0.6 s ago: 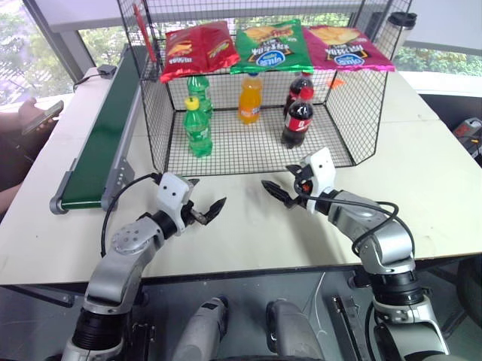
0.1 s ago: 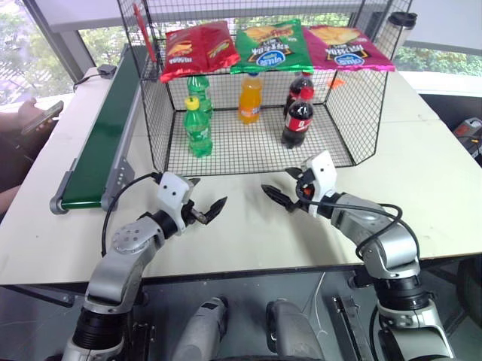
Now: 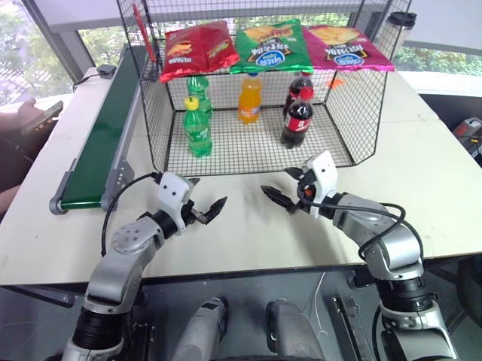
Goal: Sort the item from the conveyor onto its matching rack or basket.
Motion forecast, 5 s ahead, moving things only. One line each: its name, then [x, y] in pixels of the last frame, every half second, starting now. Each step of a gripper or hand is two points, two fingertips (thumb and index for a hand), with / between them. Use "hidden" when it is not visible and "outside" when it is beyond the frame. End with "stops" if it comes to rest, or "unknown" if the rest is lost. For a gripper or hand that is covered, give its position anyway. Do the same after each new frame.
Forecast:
orange soda bottle with blue cap: hidden hidden hidden [115, 49] [108, 61] [99, 80] [87, 102] [73, 128] [62, 149] [79, 153] [180, 145]
left gripper: [200, 178]/[227, 196] [160, 173]/[191, 186] [120, 168]/[155, 175] [84, 168]/[122, 170] [66, 184]/[105, 182] [55, 183]/[94, 179] [44, 178]/[84, 173] [45, 175]/[87, 170] [56, 171]/[95, 167] [84, 162]/[118, 163] [183, 155]/[207, 168]
right gripper: [261, 186]/[284, 168] [250, 189]/[271, 167] [240, 193]/[258, 165] [231, 196]/[247, 164] [230, 201]/[245, 166] [231, 203]/[247, 170] [233, 201]/[248, 168] [233, 202]/[249, 169] [234, 201]/[250, 169] [233, 197]/[249, 166] [226, 184]/[244, 152]
hand on the right: outside outside outside [91, 57]/[107, 59] [23, 123]/[31, 135] outside outside outside outside outside outside

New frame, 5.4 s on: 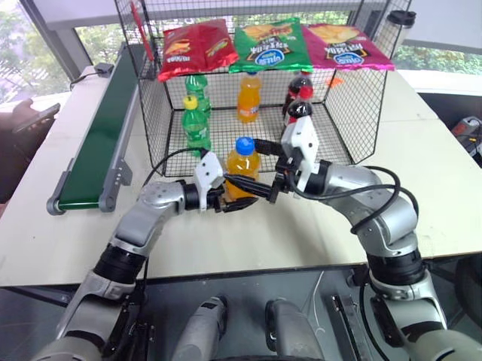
orange soda bottle with blue cap: [242, 171] [244, 170] [244, 168] [241, 171] [241, 170] [245, 168] [248, 141] [249, 125] [248, 128] [248, 132] [249, 134]
left gripper: [242, 178]/[258, 199] [243, 178]/[259, 199] [243, 177]/[259, 197] [241, 179]/[257, 199] [239, 176]/[256, 198] [235, 168]/[253, 201] [201, 158]/[226, 180] [187, 150]/[218, 165] [197, 154]/[228, 168] [197, 158]/[227, 171] [197, 160]/[226, 174]
right gripper: [224, 175]/[246, 142] [225, 177]/[247, 145] [228, 180]/[249, 148] [232, 180]/[252, 151] [233, 178]/[248, 157] [236, 174]/[252, 155] [238, 145]/[256, 130] [239, 125]/[261, 116] [237, 126]/[262, 117] [236, 122]/[265, 107] [236, 114]/[266, 97]

